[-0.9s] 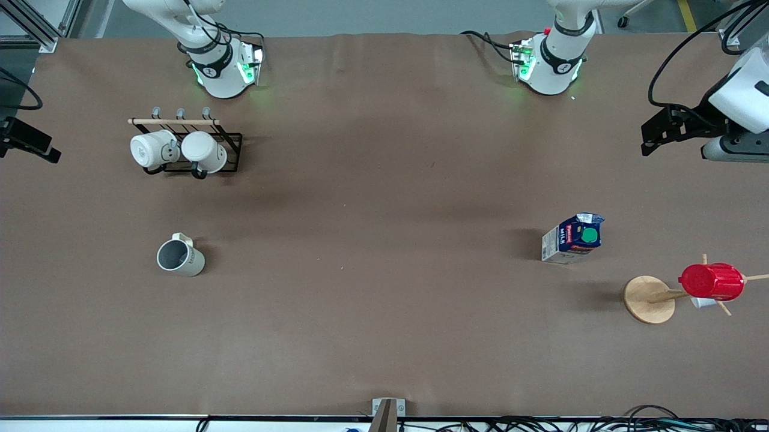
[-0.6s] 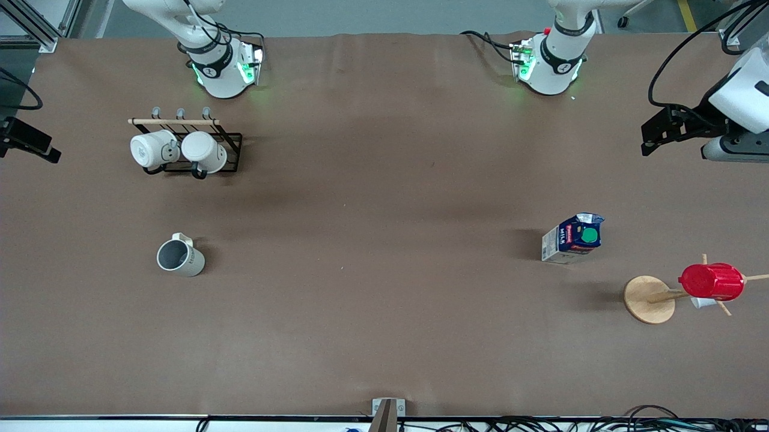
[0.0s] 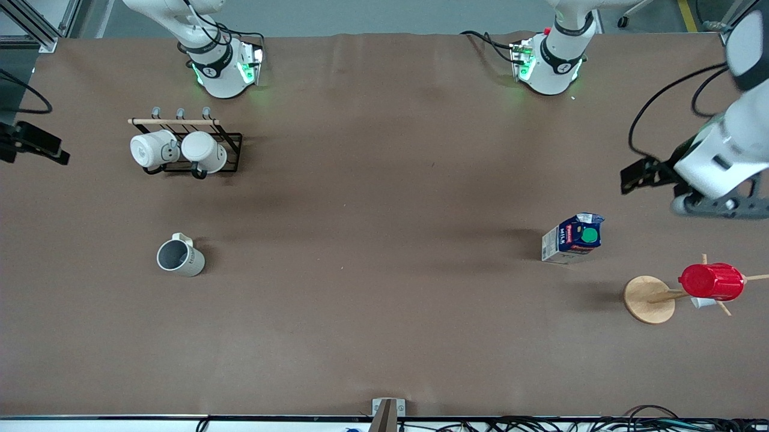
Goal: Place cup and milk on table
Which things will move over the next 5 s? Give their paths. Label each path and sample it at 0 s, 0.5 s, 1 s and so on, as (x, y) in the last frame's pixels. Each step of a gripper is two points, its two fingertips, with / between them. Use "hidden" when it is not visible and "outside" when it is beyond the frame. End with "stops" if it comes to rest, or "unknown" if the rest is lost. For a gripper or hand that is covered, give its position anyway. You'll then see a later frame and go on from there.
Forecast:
grey mug: (180, 256) (180, 256) (180, 256) (180, 256) (184, 254) (225, 247) (296, 235) (352, 230) (376, 225) (382, 224) (382, 224)
blue and white milk carton: (572, 238) (572, 238) (572, 238) (572, 238) (582, 233) (581, 228) (566, 225) (511, 226) (462, 231) (435, 229) (421, 223)
robot's left gripper: (626, 189)/(675, 192) (591, 224)/(632, 225) (576, 231)/(613, 233) (571, 234)/(599, 235) (580, 231)/(596, 232) (598, 221)/(614, 222) (570, 219)/(586, 218) (509, 221)/(524, 218) (458, 228)/(472, 224) (426, 224)/(440, 221) (418, 220)/(431, 217)
robot's right gripper: (17, 158)/(66, 160) (94, 240)/(133, 237) (135, 260)/(170, 253) (151, 262)/(183, 254) (167, 260)/(174, 258) (196, 253)/(198, 253) (284, 235)/(286, 235) (343, 228)/(344, 228) (363, 224)/(364, 224) (366, 222)/(371, 223) (356, 223)/(378, 228)

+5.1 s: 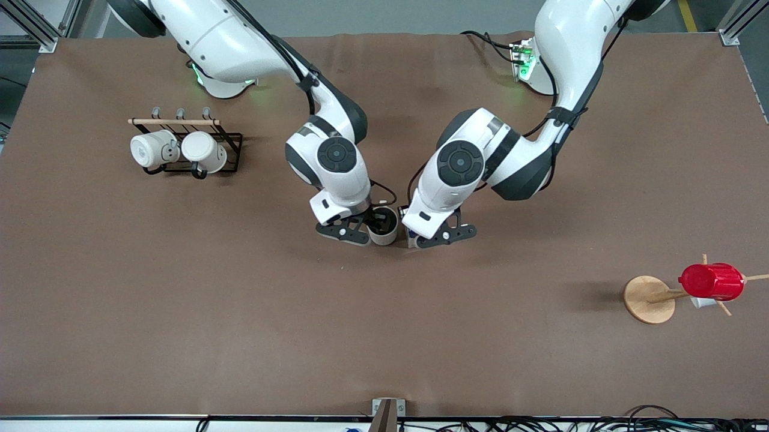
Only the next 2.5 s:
robot's left gripper: (416, 219)/(429, 215) (405, 218)/(434, 212) (489, 233)/(530, 221) (595, 201)/(648, 192) (642, 158)/(698, 157) (643, 133)/(697, 135)
robot's right gripper: (350, 223)/(378, 230) (258, 218)/(297, 228) (144, 202)/(187, 216) (48, 167)/(93, 176) (17, 161)/(63, 169) (21, 158)/(69, 163)

